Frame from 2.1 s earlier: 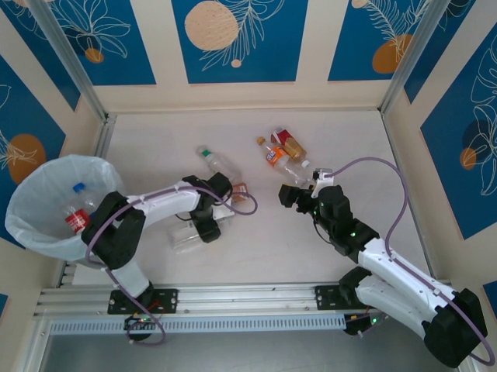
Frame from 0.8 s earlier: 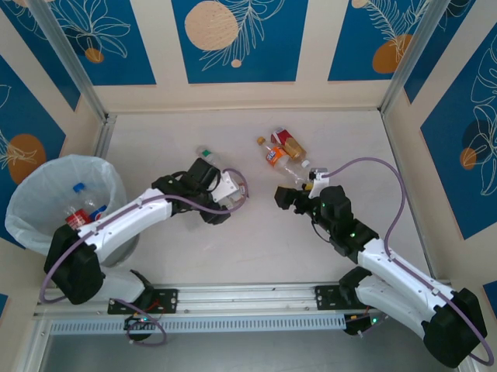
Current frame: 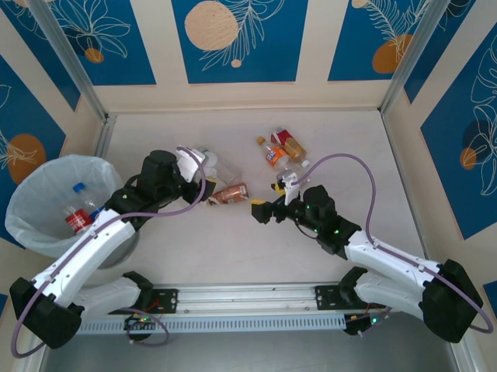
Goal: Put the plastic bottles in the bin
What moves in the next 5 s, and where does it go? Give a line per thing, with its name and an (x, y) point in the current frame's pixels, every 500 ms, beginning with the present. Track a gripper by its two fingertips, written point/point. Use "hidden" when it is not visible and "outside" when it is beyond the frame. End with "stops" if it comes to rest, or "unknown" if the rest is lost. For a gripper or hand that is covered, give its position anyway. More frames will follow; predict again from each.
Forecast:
clear bottle with white cap: (194, 178) (181, 161) (152, 142) (106, 131) (65, 144) (63, 162) (62, 179) (64, 194) (73, 204) (76, 210) (77, 213)
robot's left gripper: (192, 168)/(209, 178) (176, 152)/(196, 159) (149, 132)/(173, 136) (79, 116)/(109, 111) (28, 149)/(53, 135) (19, 190)/(36, 170) (25, 206)/(42, 189) (33, 208)/(58, 188) (36, 204)/(65, 180) (56, 190)/(86, 166) (96, 164)/(129, 150)
robot's right gripper: (252, 198)/(273, 185) (241, 199)/(261, 182) (239, 197)/(259, 179) (238, 196)/(258, 179) (238, 196)/(258, 179) (238, 197)/(258, 179) (238, 197)/(258, 179) (238, 197)/(257, 179) (236, 196)/(256, 179) (244, 190)/(267, 178) (278, 176)/(304, 173)

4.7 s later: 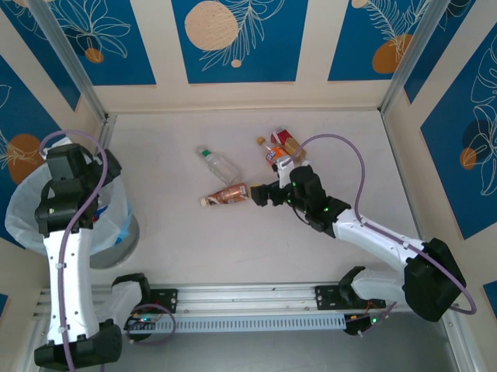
orange-label soda bottle: (283, 162) (283, 162) (283, 162) (280, 161) (278, 161) (276, 158) (275, 153) (274, 147) (269, 145) (262, 146) (255, 150)
robot's left gripper: (69, 180)/(100, 159) (108, 159)/(139, 145) (157, 149)/(184, 144) (160, 146)/(188, 140) (162, 147)/(190, 142) (165, 150)/(192, 144) (173, 152)/(199, 147) (196, 148)/(216, 143) (229, 145)/(245, 143) (245, 133)/(255, 135) (249, 134)/(259, 137)
robot's right gripper: (255, 184)/(280, 175) (286, 180)/(312, 178) (287, 181)/(311, 177) (285, 180)/(308, 175) (281, 178)/(302, 173) (281, 179)/(298, 175) (281, 176)/(299, 173) (277, 173)/(294, 172) (255, 182)/(269, 180) (251, 179)/(265, 178) (242, 184)/(255, 181)

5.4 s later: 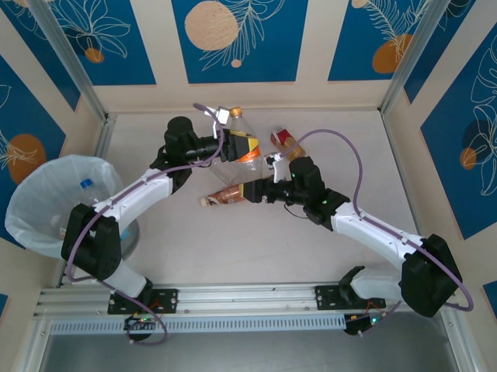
orange-label soda bottle: (248, 153) (246, 153) (236, 156) (216, 151) (180, 136) (122, 128) (68, 137) (67, 164) (72, 184) (69, 190) (66, 197)
robot's left gripper: (252, 135)/(258, 138) (247, 133)/(255, 135) (236, 137)/(247, 138) (211, 134)/(226, 136) (170, 114)/(189, 116) (91, 110)/(116, 104) (33, 131)/(58, 118) (41, 164)/(62, 150) (50, 188)/(77, 164) (50, 188)/(76, 162) (69, 171)/(94, 147)
robot's right gripper: (241, 185)/(254, 182) (240, 182)/(258, 177) (256, 172)/(278, 169) (277, 170)/(300, 176) (275, 173)/(299, 179) (273, 172)/(297, 179) (270, 168)/(293, 175) (273, 168)/(297, 174) (274, 168)/(298, 173) (274, 167)/(298, 173) (276, 171)/(300, 177)

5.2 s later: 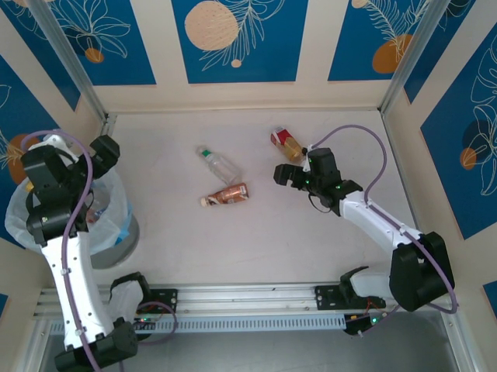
red and gold label bottle: (290, 146) (290, 146) (290, 146) (290, 146) (290, 146) (290, 148) (294, 153) (297, 158) (291, 163) (278, 168) (271, 168)
robot's left gripper: (81, 163)/(106, 142) (133, 148)/(158, 136) (162, 143)/(187, 139) (163, 145)/(188, 142) (163, 146)/(188, 143) (165, 147)/(190, 144) (166, 148)/(192, 144) (182, 153)/(207, 150) (218, 152)/(242, 150) (251, 154)/(270, 154) (260, 158)/(279, 159)
robot's right gripper: (281, 170)/(305, 175) (298, 170)/(322, 173) (298, 158)/(321, 160) (289, 158)/(311, 155) (284, 159)/(304, 154) (287, 161)/(301, 157) (290, 163)/(305, 160) (294, 170)/(310, 169) (283, 177)/(298, 176) (269, 181)/(283, 177) (263, 181)/(277, 177)

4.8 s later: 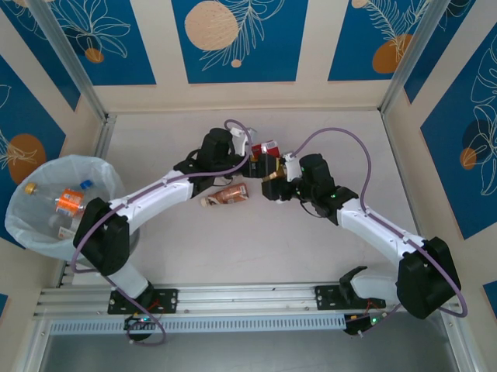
red and gold label bottle: (271, 170) (270, 167) (271, 166) (270, 165) (264, 163) (251, 160) (233, 158) (204, 146) (164, 136) (117, 139) (67, 156)
robot's left gripper: (259, 160)/(278, 161) (258, 153)/(277, 152) (265, 151)/(278, 149) (264, 149)/(277, 148) (257, 146)/(270, 144) (241, 141)/(255, 140) (225, 142)/(241, 143) (184, 123)/(205, 124) (144, 114)/(169, 114) (93, 122)/(120, 119) (39, 153)/(67, 145)
robot's right gripper: (263, 183)/(277, 179) (261, 180)/(275, 176) (261, 179)/(275, 176) (257, 180)/(275, 175) (262, 177)/(284, 168) (280, 167)/(305, 165) (291, 169)/(316, 173) (290, 169)/(315, 174) (287, 166)/(312, 171) (283, 164)/(308, 170) (282, 161)/(306, 167)

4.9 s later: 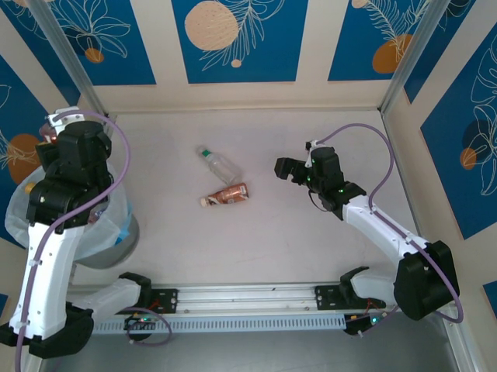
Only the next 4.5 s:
red and gold label bottle: (70, 151) (56, 174) (45, 197) (43, 215) (49, 224) (51, 228) stops
robot's left gripper: (43, 147)/(71, 139) (40, 184)/(64, 174) (19, 217)/(48, 192) (32, 205)/(61, 177) (92, 163)/(127, 152) (168, 145)/(199, 155) (210, 170)/(229, 190) (211, 189)/(224, 207) (212, 192)/(223, 208) (217, 198)/(223, 208)
robot's right gripper: (282, 161)/(306, 167) (280, 164)/(305, 169) (277, 159)/(302, 163) (275, 162)/(300, 165) (275, 163)/(301, 166) (283, 167)/(310, 171) (290, 168)/(317, 173) (292, 169)/(319, 174) stops

